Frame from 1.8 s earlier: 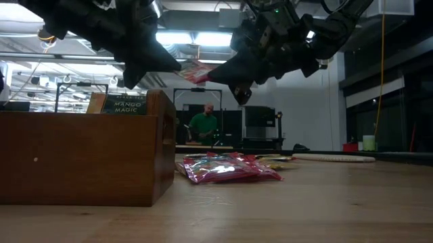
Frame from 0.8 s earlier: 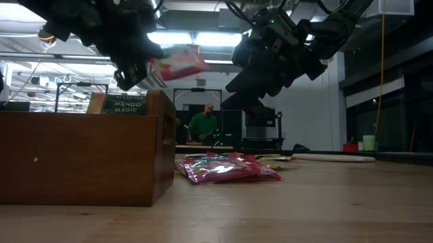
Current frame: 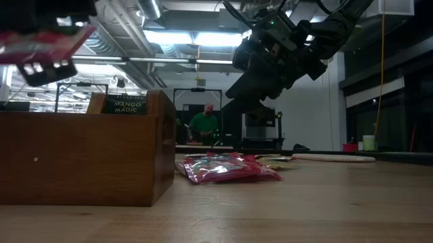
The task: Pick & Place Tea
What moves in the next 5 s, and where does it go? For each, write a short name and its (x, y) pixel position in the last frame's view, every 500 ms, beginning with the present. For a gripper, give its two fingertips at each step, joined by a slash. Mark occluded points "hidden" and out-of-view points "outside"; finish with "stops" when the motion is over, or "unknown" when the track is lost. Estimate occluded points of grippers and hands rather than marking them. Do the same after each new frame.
red strawberry tea packet: (41, 45) (41, 75) (41, 100) (37, 120) (35, 131) stops
red strawberry tea packet: (218, 164) (218, 164) (218, 164) (218, 164) (218, 164) (217, 164) (216, 164) (214, 163) (214, 163) (213, 163) (207, 160)
robot's left gripper: (29, 36)/(28, 36) (11, 78)/(11, 78) (33, 84)/(32, 83) (37, 86)/(32, 81) (83, 81)/(79, 76) (130, 85)/(129, 83) (135, 89)/(134, 88) stops
robot's right gripper: (227, 97)/(223, 112) (225, 100)/(222, 114) (224, 101)/(221, 114) (224, 101)/(221, 114) (224, 101)/(222, 114) (250, 125)/(248, 139) (252, 138)/(252, 149) (248, 145)/(247, 158) (246, 144)/(245, 158) (244, 155)/(243, 168) (238, 151)/(237, 159)

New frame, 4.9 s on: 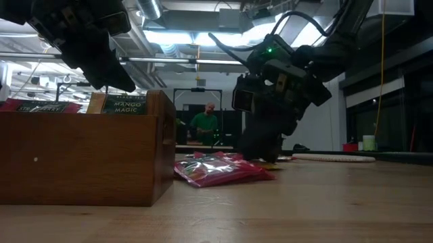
red strawberry tea packet: (209, 163) (200, 148) (190, 133) (181, 117) (150, 72) (143, 65) (141, 68) (143, 76) (144, 77) (142, 74) (124, 58)
robot's left gripper: (134, 90)/(133, 88) (134, 90)/(133, 88) (134, 90)/(133, 88) (137, 92)/(136, 90) (142, 92)/(143, 91) (145, 93)/(146, 93) (150, 57)/(151, 55) (147, 63)/(145, 50) (149, 65)/(145, 53) (146, 57)/(146, 57) (136, 50)/(136, 50)
robot's right gripper: (238, 150)/(237, 160) (236, 153)/(236, 154) (224, 133)/(224, 133) (199, 98)/(199, 98) (179, 57)/(179, 57) (165, 30)/(165, 30) (173, 58)/(173, 58) (173, 66)/(173, 66) (173, 66)/(173, 66) (171, 64)/(171, 64) (190, 60)/(189, 67)

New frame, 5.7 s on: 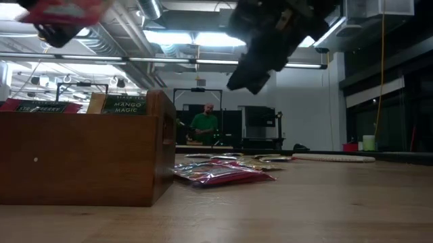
red strawberry tea packet: (69, 2) (50, 45) (45, 79) (40, 113) (36, 131) (34, 135) stops
robot's left gripper: outside (54, 24)/(54, 24) (41, 50)/(41, 50) (50, 54)/(50, 52) (64, 70)/(60, 62) (88, 68)/(86, 62) (145, 85)/(146, 81) (170, 97)/(171, 96) (175, 98)/(176, 97) stops
robot's right gripper: (232, 82)/(230, 87) (257, 69)/(255, 74) (257, 73)/(256, 78) (257, 73)/(256, 77) (257, 73)/(256, 77) (261, 81)/(260, 86) (261, 111)/(262, 113) (288, 139)/(296, 143) (282, 147)/(294, 153) (272, 157)/(285, 164) (277, 160)/(281, 161)

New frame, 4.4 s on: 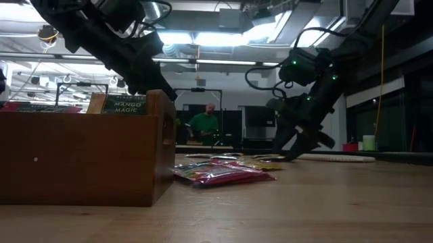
yellow mango tea packet: (270, 158) (267, 157) (263, 157) (255, 137) (238, 106) (229, 85) (222, 66) (216, 47) (216, 47) (216, 51) (209, 76)
robot's left gripper: (175, 99)/(177, 98) (175, 99)/(176, 98) (176, 99)/(177, 97) (181, 91)/(183, 89) (193, 72)/(195, 62) (195, 65)/(197, 52) (197, 59)/(198, 45) (202, 43)/(201, 32) (208, 41)/(208, 36) (208, 43)/(207, 43) (203, 69)/(203, 69)
robot's right gripper: (274, 158)/(287, 165) (277, 160)/(282, 162) (276, 158)/(276, 158) (264, 130)/(264, 130) (249, 100)/(249, 100) (239, 70)/(239, 70) (232, 48)/(231, 48) (230, 45)/(230, 45) (230, 44)/(230, 44) (230, 45)/(230, 47) (236, 62)/(237, 74)

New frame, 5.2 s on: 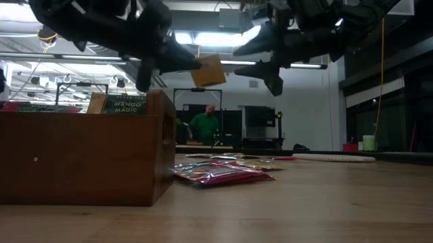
yellow mango tea packet: (208, 71) (206, 54) (205, 47) (204, 45) (212, 70) (218, 90) (215, 85) (206, 59) (200, 41) stops
robot's left gripper: (201, 65)/(201, 65) (200, 48)/(200, 49) (202, 41)/(202, 42) (200, 42)/(200, 45) (196, 51)/(197, 59) (193, 61)/(194, 54) (183, 52)/(185, 40) (184, 48)/(186, 35) (189, 36)/(188, 20) (199, 31)/(199, 20) (197, 26)/(197, 26)
robot's right gripper: (233, 53)/(235, 71) (229, 36)/(230, 57) (214, 26)/(214, 44) (210, 46)/(210, 47) (215, 68)/(216, 69) (234, 107)/(234, 107) (223, 90)/(223, 90) (212, 67)/(212, 67) (205, 47)/(205, 47) (204, 44)/(204, 44) (206, 50)/(206, 54)

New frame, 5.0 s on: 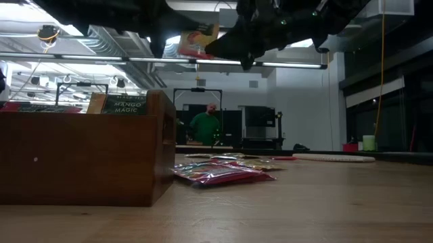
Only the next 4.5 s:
yellow mango tea packet: (199, 41) (168, 18) (140, 9) (114, 54) (108, 88) (117, 98) (116, 122) (116, 134) stops
robot's left gripper: (197, 26)/(197, 26) (178, 7)/(178, 7) (144, 7)/(144, 7) (123, 37)/(123, 37) (128, 61)/(128, 61) (133, 63)/(133, 62) (147, 75)/(147, 61) (176, 10)/outside (180, 82)/(181, 77) (181, 101)/(182, 99)
robot's right gripper: (206, 50)/(206, 54) (227, 36)/(226, 48) (239, 44)/(239, 57) (248, 31)/(250, 47) (243, 46)/(249, 61) (229, 45)/(236, 62) (227, 41)/(234, 58) (227, 49)/(234, 64) (236, 96)/(245, 107) (253, 123)/(262, 130)

